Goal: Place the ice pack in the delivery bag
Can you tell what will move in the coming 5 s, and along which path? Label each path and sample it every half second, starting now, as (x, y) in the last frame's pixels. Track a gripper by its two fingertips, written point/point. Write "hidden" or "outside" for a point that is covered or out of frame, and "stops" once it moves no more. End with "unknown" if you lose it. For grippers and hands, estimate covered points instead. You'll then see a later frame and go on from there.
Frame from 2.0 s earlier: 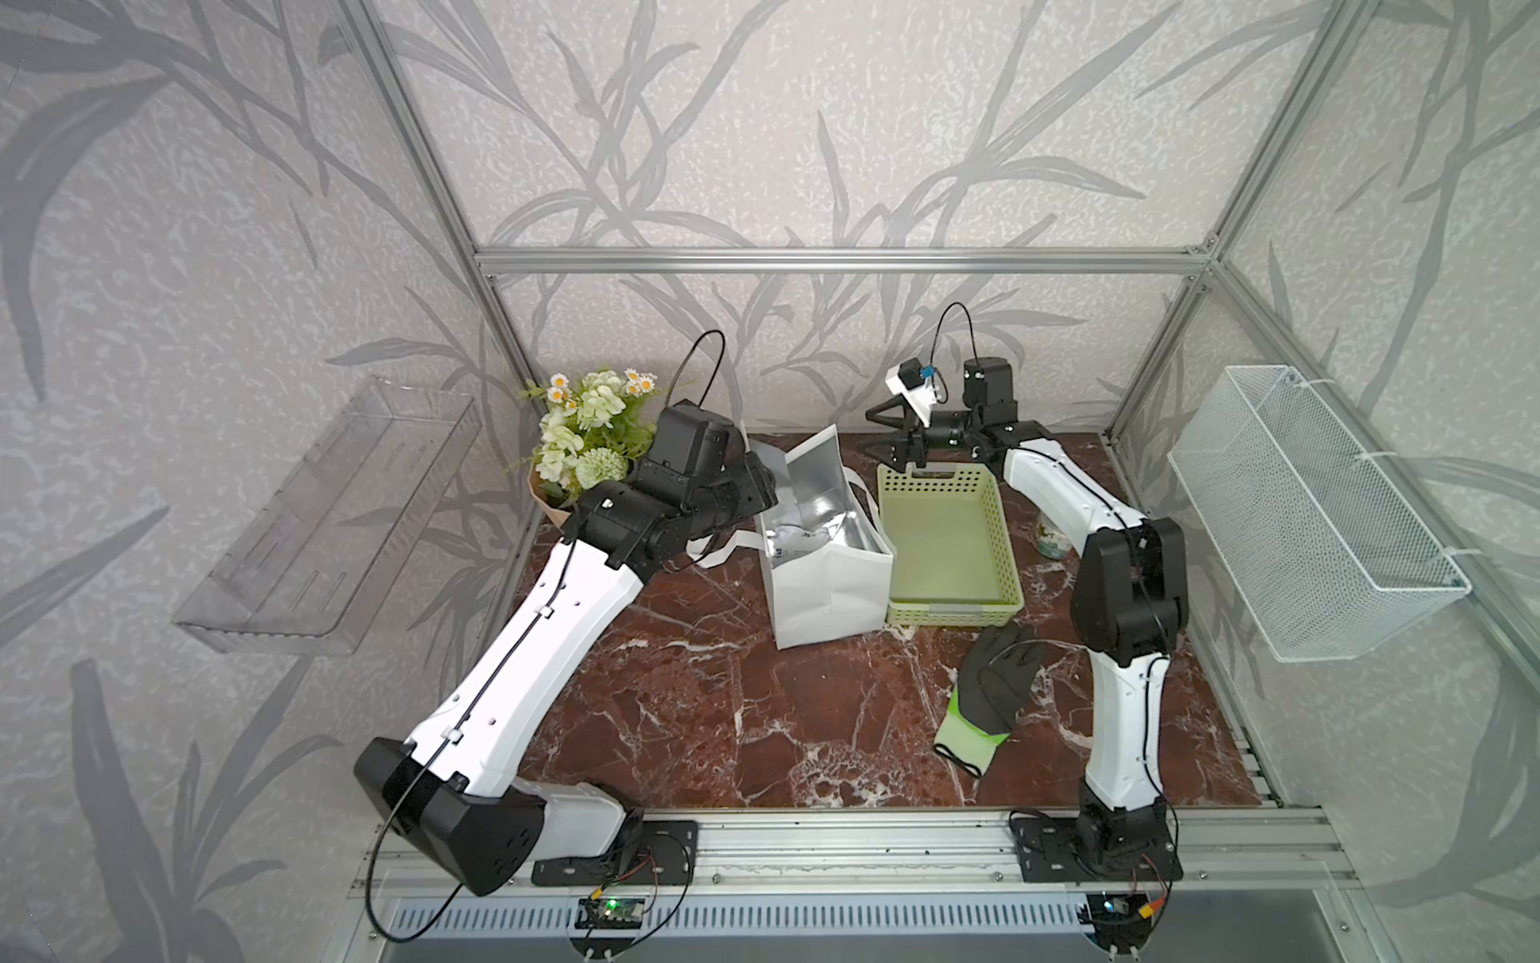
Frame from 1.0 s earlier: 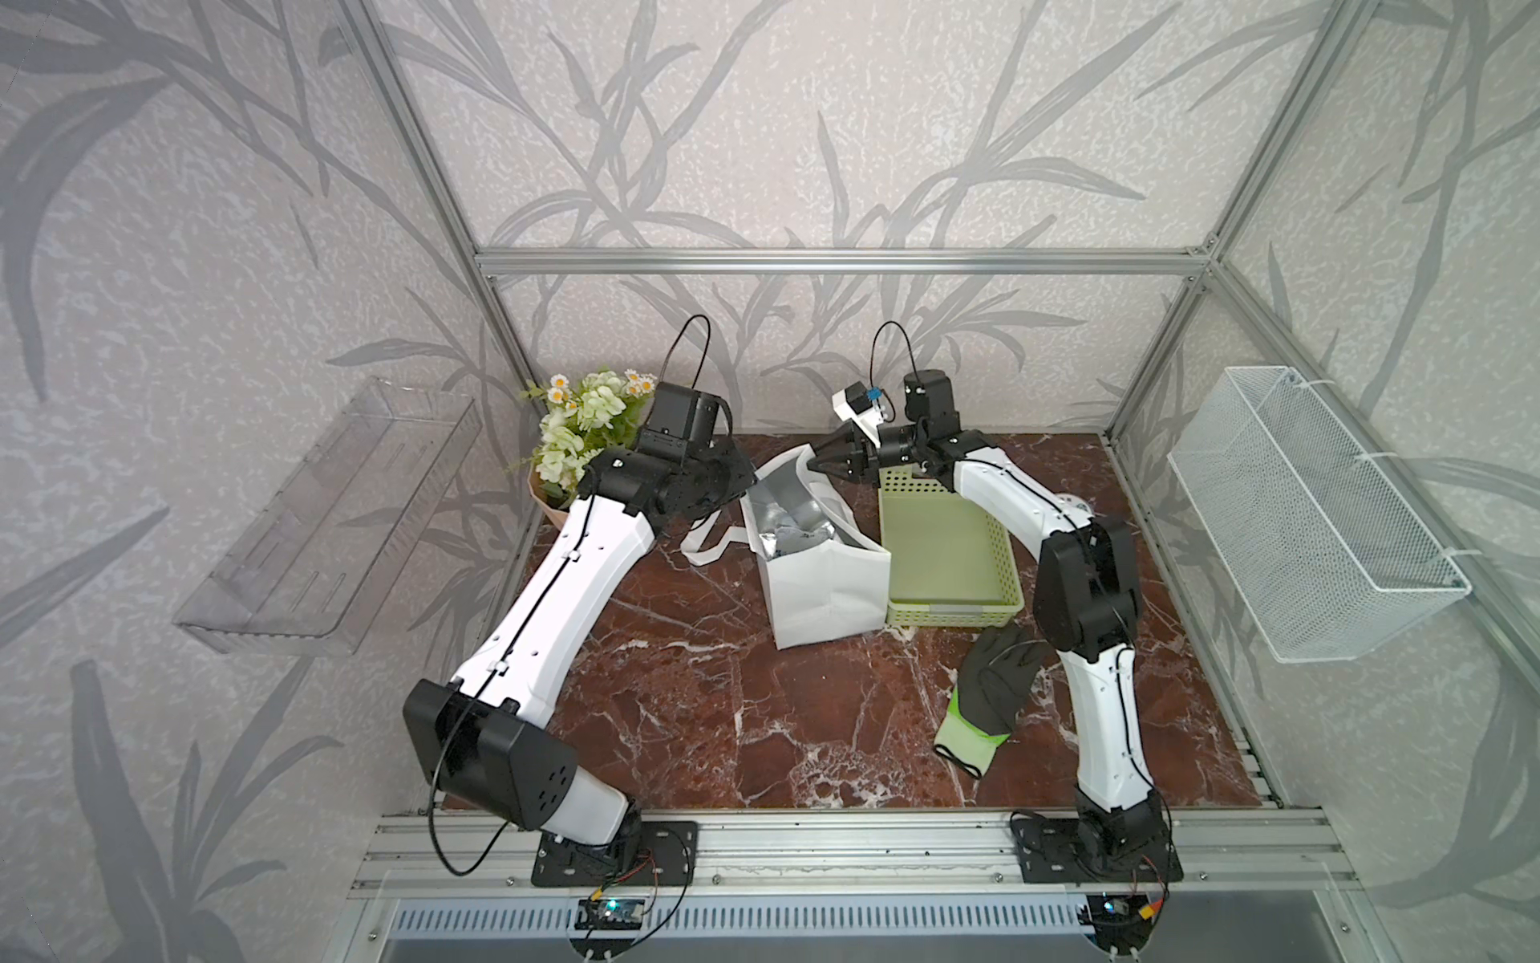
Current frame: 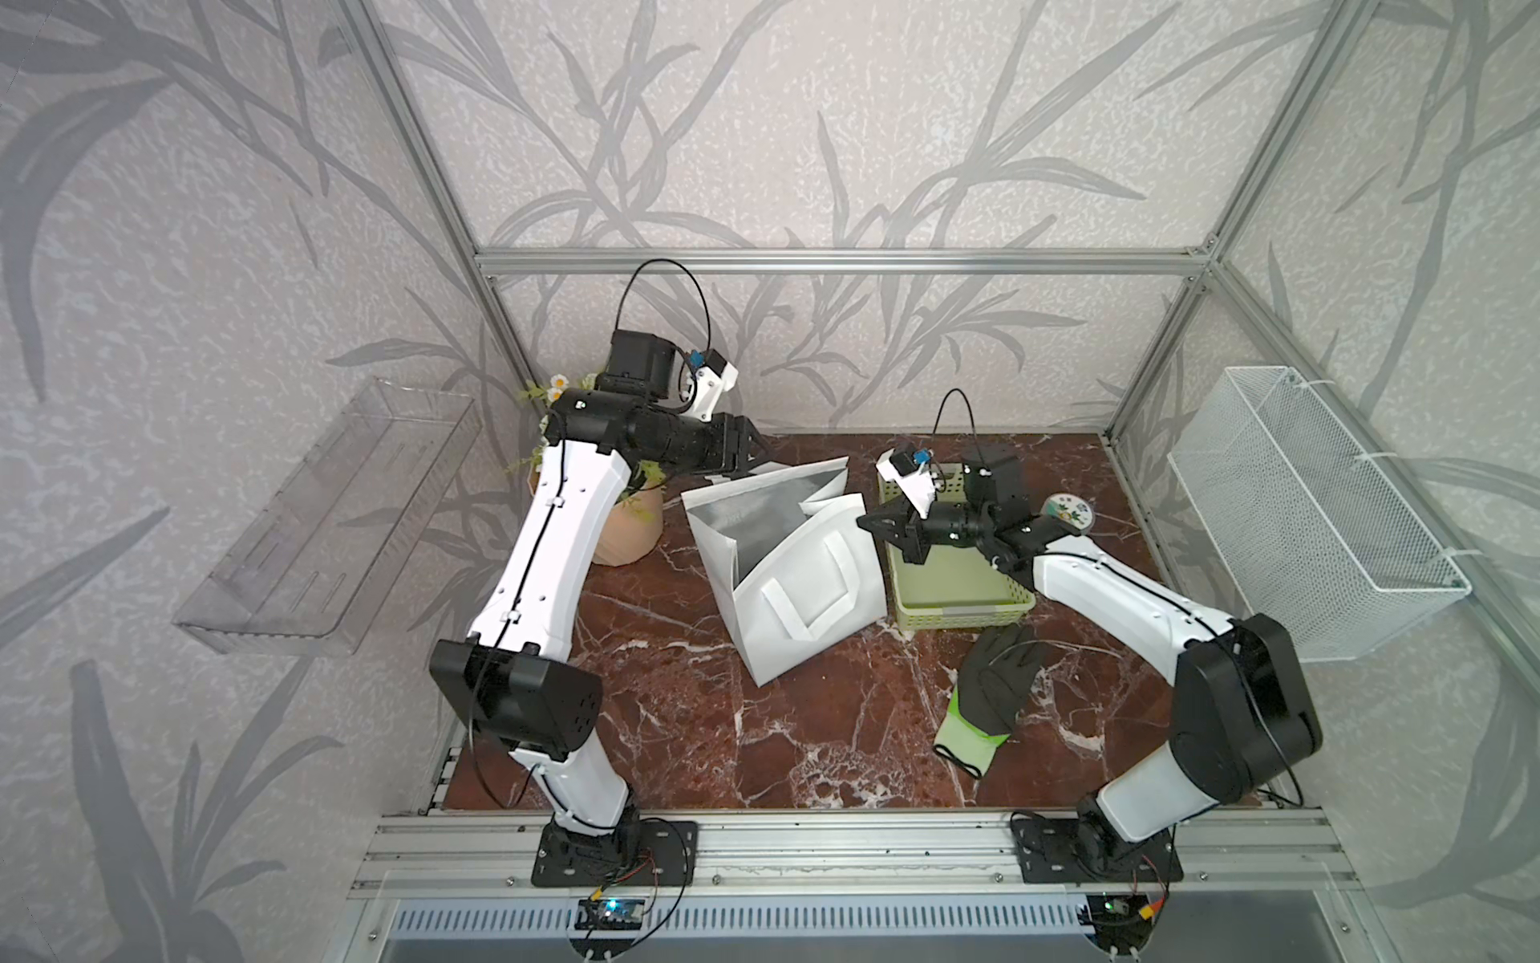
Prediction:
robot's left gripper: (742, 457)/(772, 453) (674, 546)/(731, 550) (719, 581)/(771, 606) (679, 548)/(736, 565) (680, 532)/(732, 551) (688, 514)/(735, 541) (716, 506)/(740, 525) (729, 517)/(735, 523) (730, 520)/(734, 523) (727, 519)/(729, 520) (732, 532)/(733, 533)
robot's right gripper: (858, 522)/(858, 521) (861, 513)/(861, 512) (859, 509)/(859, 509) (859, 510)/(859, 509) (859, 509)/(859, 508) (857, 508)/(857, 507) (856, 504)/(856, 503) (860, 497)/(870, 475) (839, 496)/(845, 460) (830, 495)/(830, 481) (856, 510)/(856, 509)

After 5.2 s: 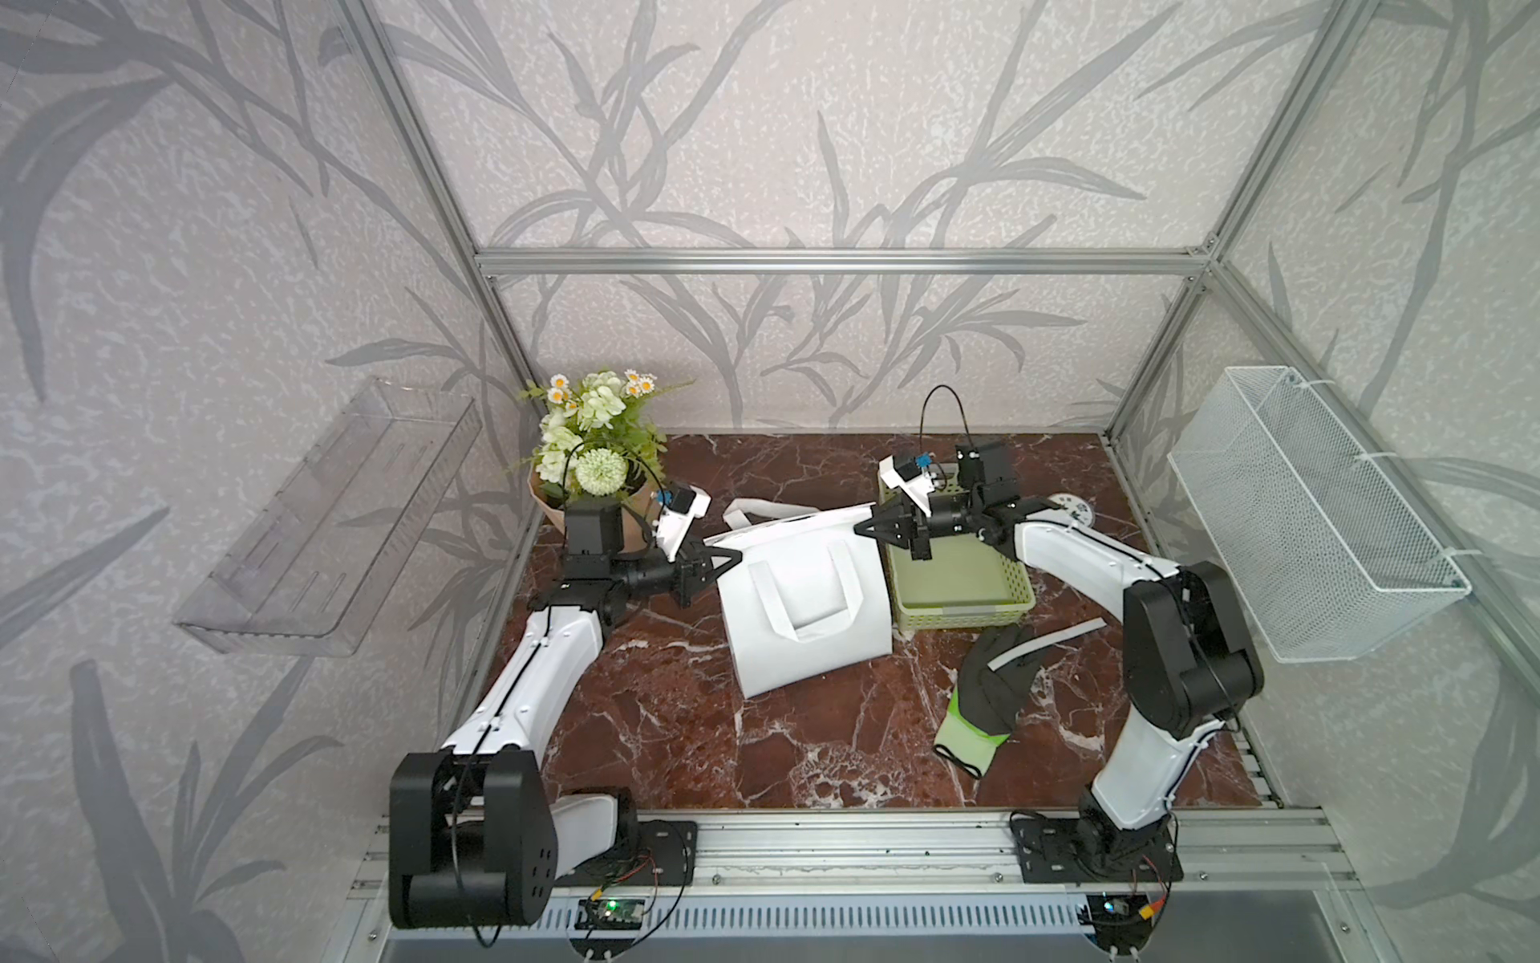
robot's left gripper: (737, 554)/(738, 555) (685, 496)/(722, 519) (701, 389)/(749, 400) (761, 449)/(797, 478) (793, 470)/(824, 509) (809, 487)/(837, 525) (819, 486)/(842, 517) (821, 488)/(843, 518) (830, 464)/(860, 498) (780, 398)/(820, 425) (808, 459)/(839, 488)
robot's right gripper: (857, 528)/(857, 527) (862, 517)/(862, 516) (862, 517)/(862, 516) (861, 516)/(861, 515) (860, 516)/(861, 515) (860, 520)/(862, 510) (859, 512)/(865, 483) (859, 513)/(863, 490) (855, 508)/(855, 507) stops

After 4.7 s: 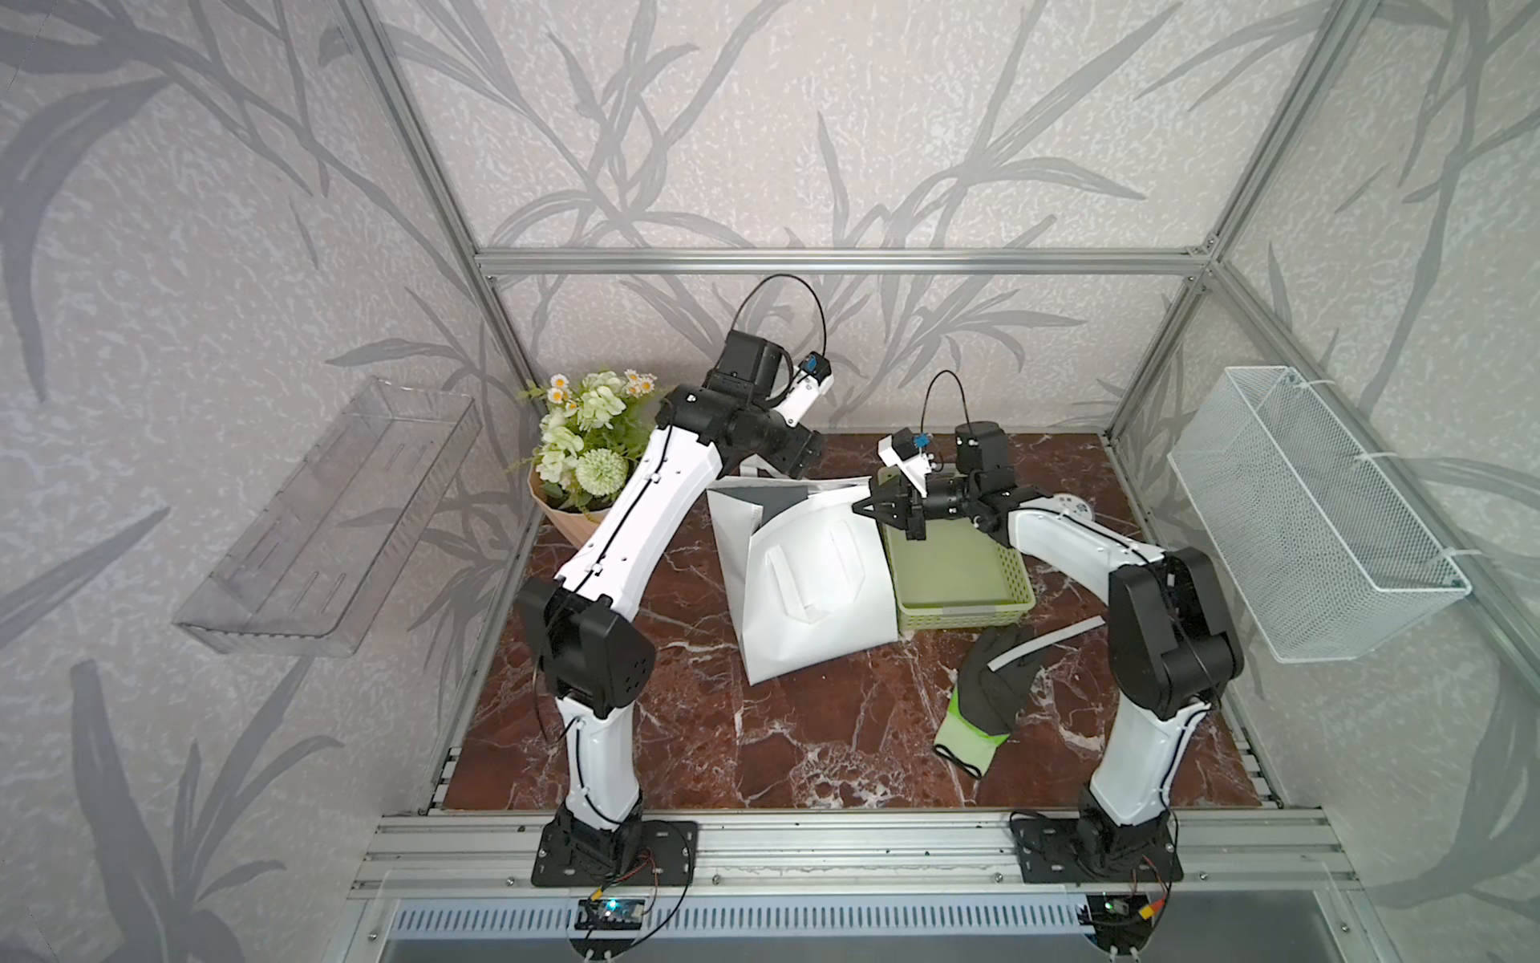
robot's left gripper: (789, 428)/(824, 455) (812, 469)/(841, 498) (820, 471)/(849, 502) (823, 473)/(851, 504) (821, 471)/(851, 504) (755, 471)/(803, 512) (707, 545)/(761, 566) (689, 526)/(737, 533) (714, 516)/(742, 527) (738, 539)/(756, 553) (740, 554)/(760, 573)
robot's right gripper: (854, 507)/(854, 506) (854, 506)/(854, 505) (859, 520)/(862, 496) (854, 499)/(857, 472) (853, 499)/(853, 489) (854, 498)/(854, 497) stops

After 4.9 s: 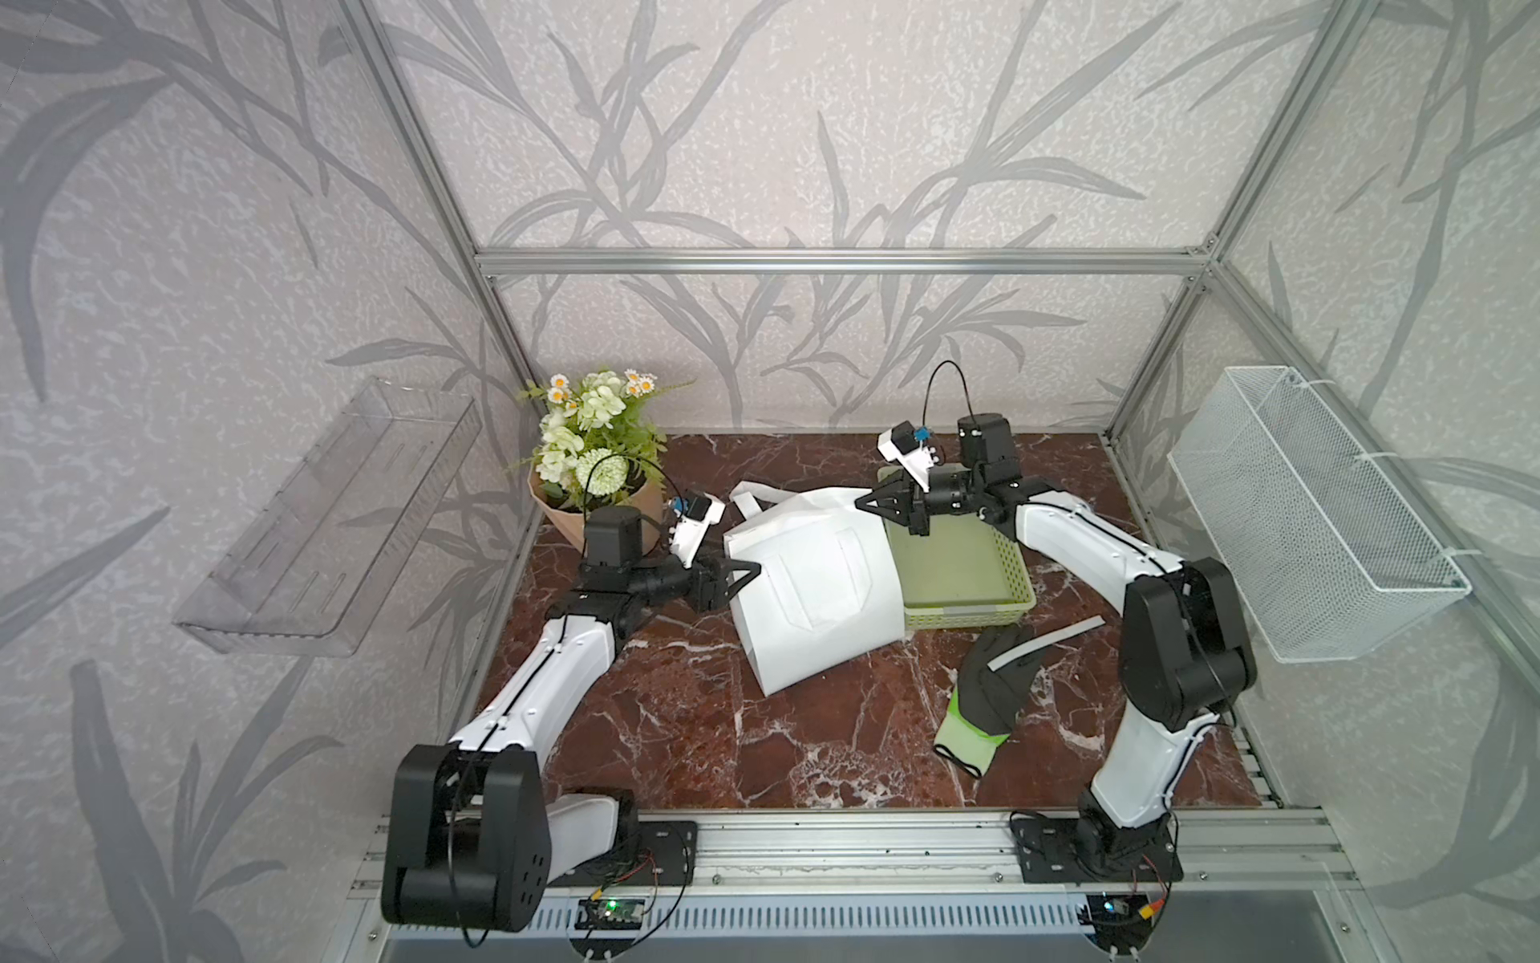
robot's left gripper: (741, 552)/(760, 570) (745, 571)/(751, 577) (752, 569)/(753, 570) (752, 565)/(752, 566) (751, 561)/(752, 561) (749, 559)/(750, 559) (727, 546)/(744, 561) (692, 508)/(734, 524) (717, 505)/(753, 513) (743, 526)/(765, 534) (761, 538)/(762, 538)
robot's right gripper: (857, 503)/(858, 501) (860, 509)/(862, 500) (863, 481)/(872, 442) (817, 505)/(823, 468) (820, 509)/(826, 477) (832, 517)/(834, 503) (832, 517)/(832, 513) (832, 517)/(832, 513) (832, 517)/(832, 513) (832, 517)/(832, 513) (835, 515)/(837, 491)

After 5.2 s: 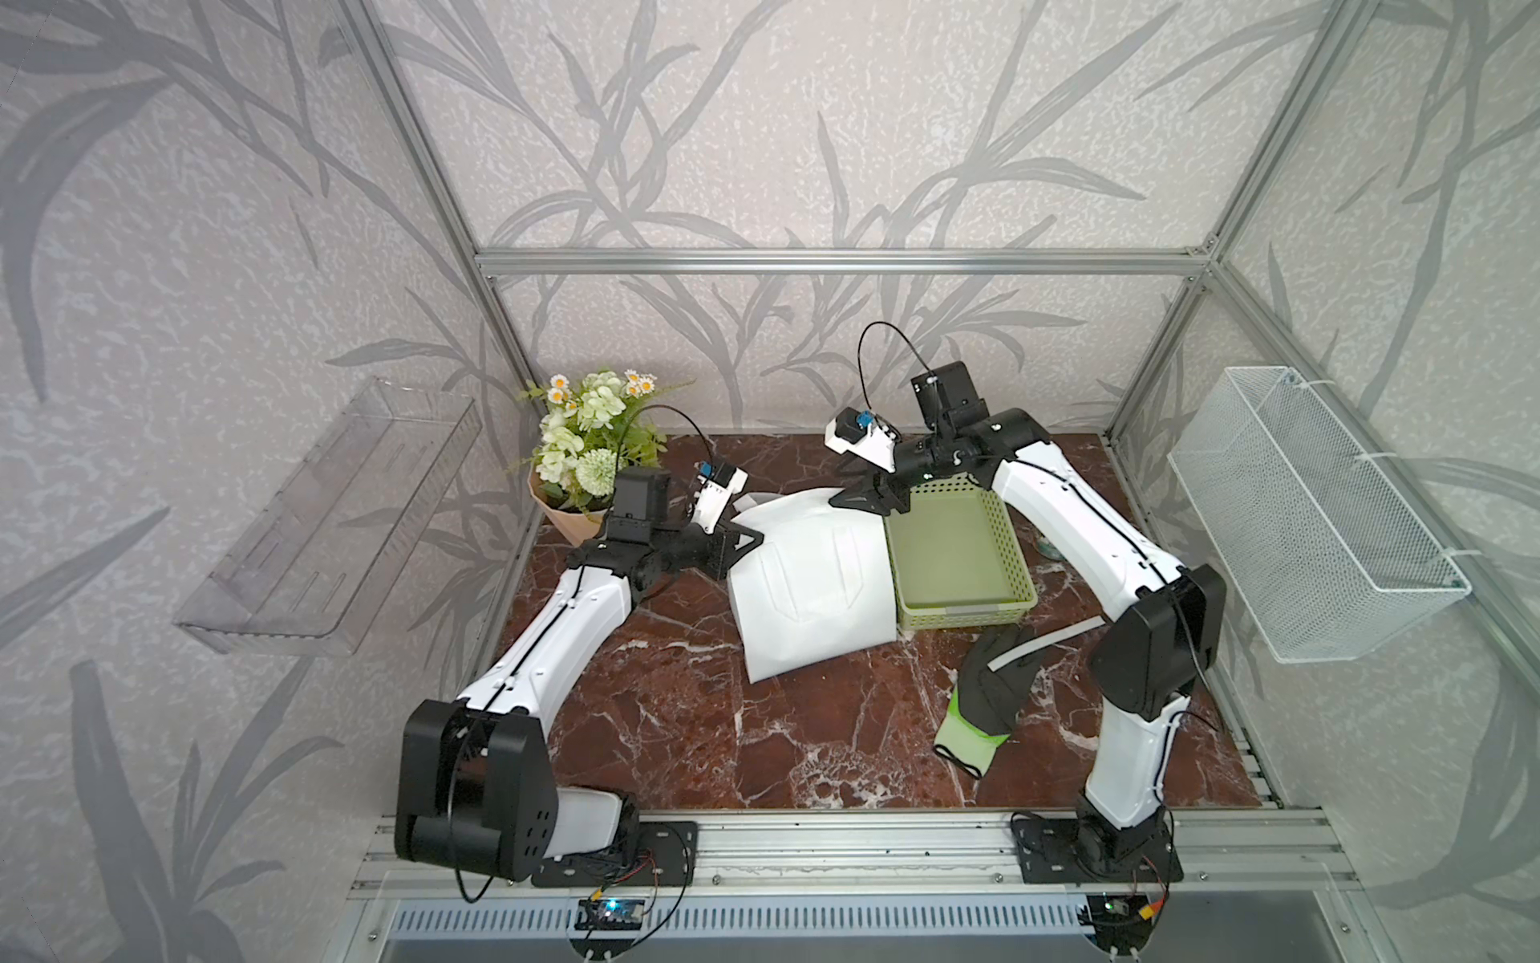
white insulated delivery bag: (811, 580) (813, 583) (814, 582) (816, 580) (816, 578) (815, 577) (813, 575) (809, 566) (806, 524) (804, 508) (804, 506)
robot's left gripper: (762, 538)/(763, 538) (768, 541)/(769, 542) (770, 541)/(770, 542) (770, 541)/(771, 542) (768, 539)/(768, 540) (752, 497)/(778, 529) (749, 508)/(772, 536) (755, 520)/(756, 521) (759, 473)/(760, 474) (732, 443)/(767, 472) (603, 525)/(673, 526)
robot's right gripper: (830, 504)/(832, 475) (804, 523)/(803, 508) (800, 524)/(799, 510) (803, 523)/(802, 509) (864, 530)/(865, 518) (865, 524)/(865, 522) (864, 522)/(864, 520) (860, 510)/(860, 508) (852, 460)/(852, 458) (858, 437)/(880, 403) (1021, 469)/(1088, 448)

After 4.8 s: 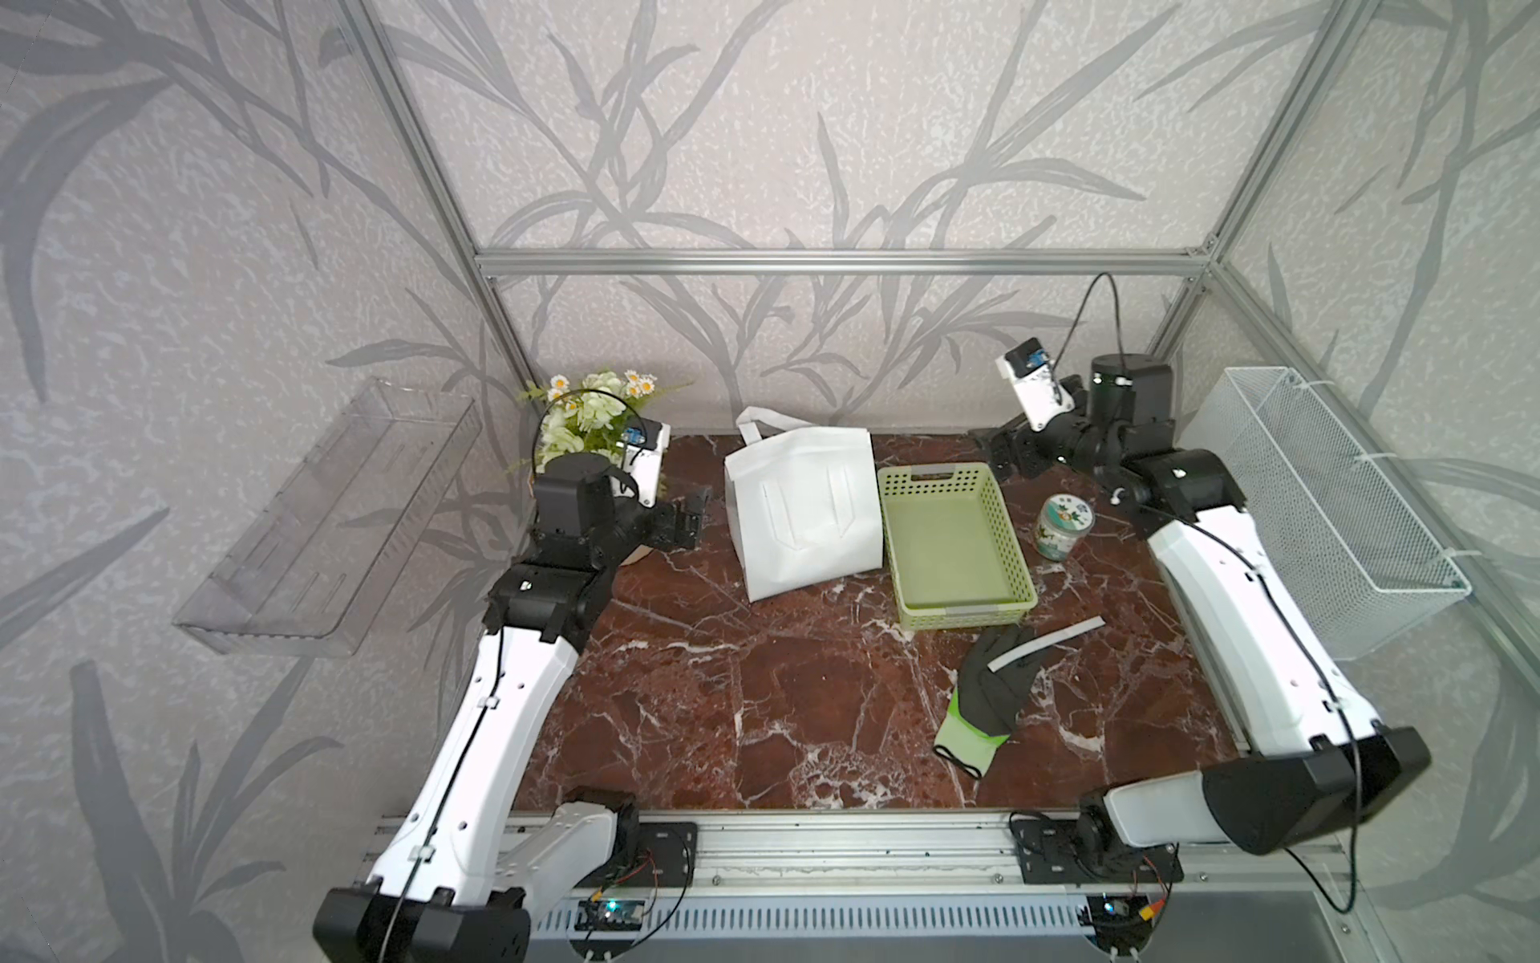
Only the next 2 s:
robot's left gripper: (643, 471)/(708, 490) (564, 602)/(633, 583) (538, 622)/(603, 596) (543, 616)/(606, 590) (565, 590)/(626, 568)
robot's right gripper: (970, 433)/(1028, 397) (1036, 562)/(1100, 560) (1027, 570)/(1085, 574) (1015, 554)/(1071, 557) (1016, 560)/(1072, 566)

